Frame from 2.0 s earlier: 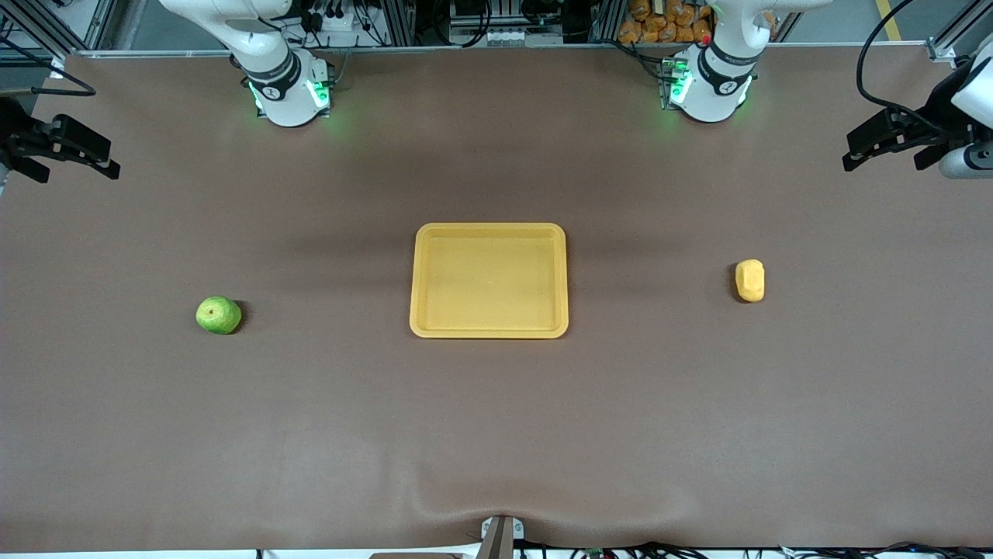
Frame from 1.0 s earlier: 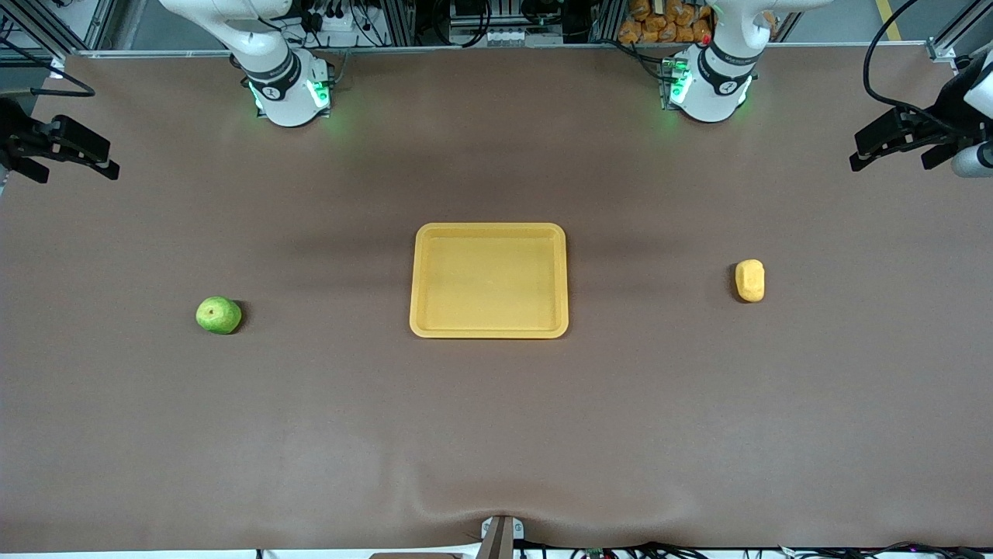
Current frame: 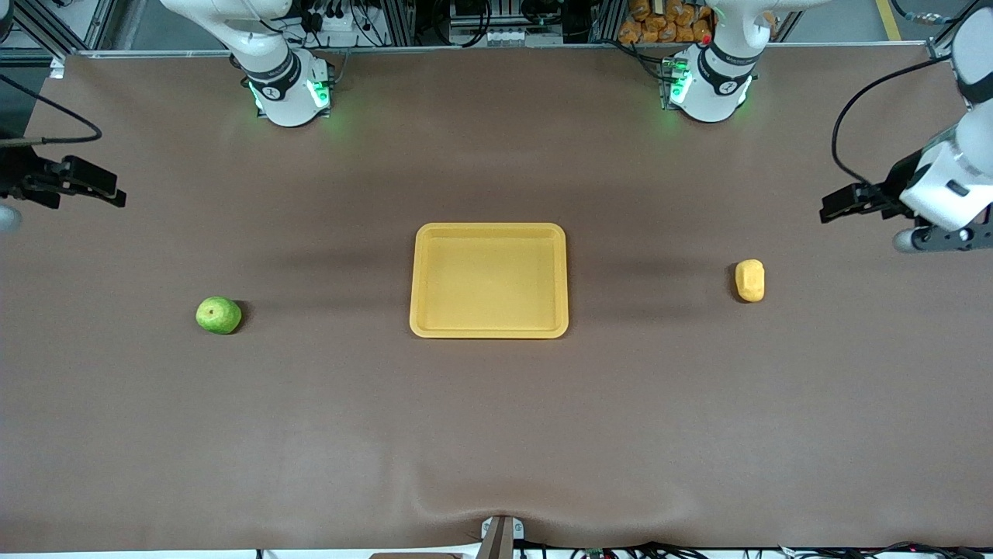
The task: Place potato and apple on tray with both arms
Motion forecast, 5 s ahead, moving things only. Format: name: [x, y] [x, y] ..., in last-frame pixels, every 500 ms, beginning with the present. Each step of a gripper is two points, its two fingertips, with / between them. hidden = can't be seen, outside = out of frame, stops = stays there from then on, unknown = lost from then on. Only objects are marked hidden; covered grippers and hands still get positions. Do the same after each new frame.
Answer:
robot's left gripper: [831, 221]/[889, 217] [800, 253]/[852, 249] [777, 269]/[826, 267] [763, 281]/[809, 280] [756, 293]/[801, 292] [750, 292]/[793, 292] [744, 289]/[783, 289] [740, 286]/[774, 286] [743, 286]/[767, 286] [745, 287]/[766, 287] [751, 295]/[772, 295]
robot's right gripper: [62, 204]/[123, 202] [78, 224]/[135, 223] [98, 247]/[152, 247] [118, 275]/[168, 277] [138, 290]/[184, 292] [158, 301]/[201, 303] [168, 302]/[210, 305] [181, 304]/[221, 307] [194, 303]/[233, 305] [197, 306]/[235, 308] [205, 309]/[243, 311]

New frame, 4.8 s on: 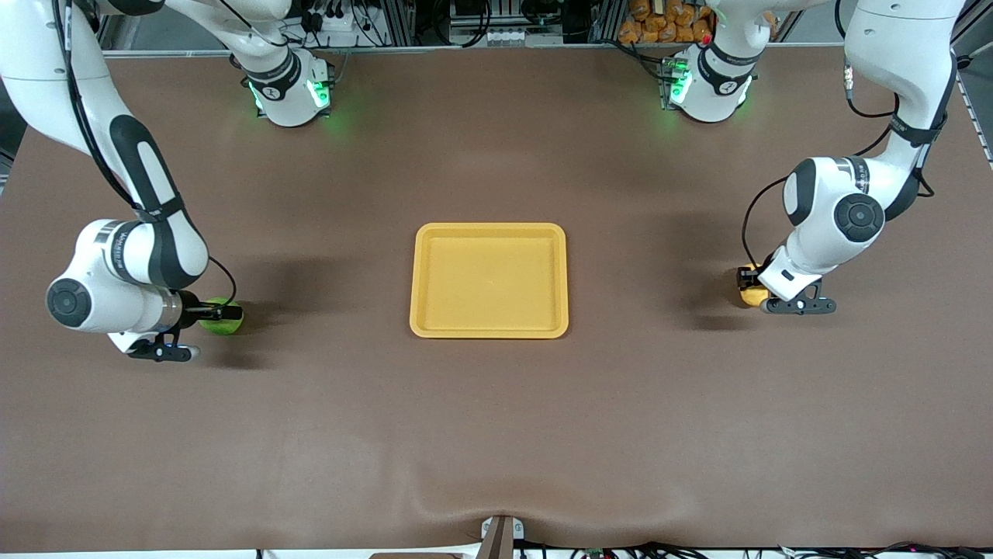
green apple: [220, 315] [219, 316] [215, 317] [204, 318] [196, 317] [193, 310] [193, 301] [209, 301] [224, 300] [237, 300] [247, 301]
yellow potato: [754, 286] [747, 287] [739, 289] [715, 289] [678, 283] [630, 282] [583, 283] [568, 287] [554, 292] [547, 294] [545, 295]
robot's left gripper: [747, 291]/[768, 291] [749, 295]/[771, 296] [733, 293]/[756, 296] [708, 294]/[731, 297] [672, 288]/[696, 292] [617, 289]/[640, 291] [575, 293]/[598, 296] [545, 300]/[567, 302] [535, 302]/[556, 303] stops
robot's right gripper: [200, 310]/[238, 313] [209, 309]/[242, 311] [201, 311]/[234, 311] [190, 311]/[224, 311] [181, 310]/[217, 309] [173, 299]/[211, 297] [178, 295]/[218, 292] [199, 294]/[238, 292] [215, 293]/[253, 292] [223, 292]/[262, 292] [234, 291]/[273, 293]

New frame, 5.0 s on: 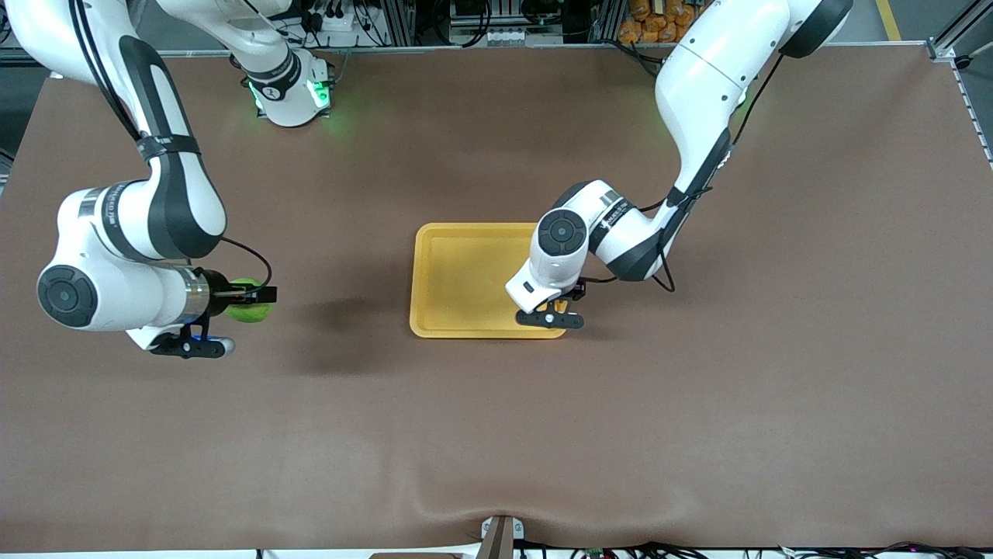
green apple: [247, 301] [279, 298] [324, 297] [369, 297] [409, 296] [430, 292] [437, 289] stops
robot's left gripper: [531, 300]/[560, 302] [528, 307]/[570, 310] [576, 310]/[625, 307] [649, 299]/[704, 288] [712, 284]/[771, 270] [766, 259]/[830, 247] [821, 246]/[888, 240] [830, 237]/[899, 233] [840, 226]/[910, 223] [844, 205]/[916, 201] [850, 186]/[920, 181]
robot's right gripper: [234, 291]/[273, 293] [266, 289]/[305, 293] [317, 286]/[355, 294] [355, 284]/[391, 294] [396, 283]/[431, 295] [412, 280]/[446, 291] [421, 278]/[454, 289] [423, 278]/[460, 292] [407, 277]/[447, 292] [370, 294]/[413, 313] [292, 299]/[339, 320]

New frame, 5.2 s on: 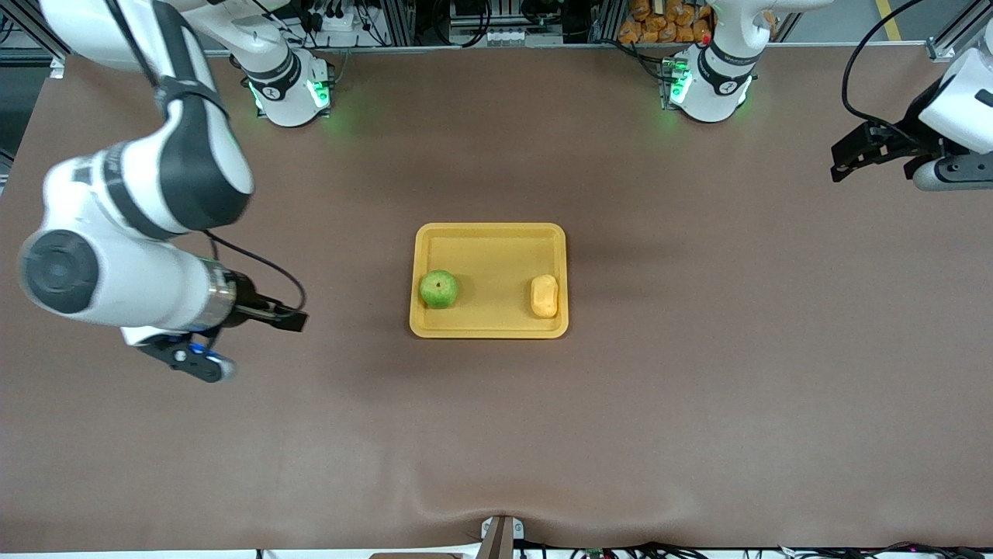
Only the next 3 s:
robot's right gripper: [252, 297]/[301, 317] [175, 281]/[231, 291] [103, 257]/[165, 263] [50, 219]/[114, 223] [61, 189]/[122, 191] [54, 185]/[116, 186] [48, 184]/[112, 185]

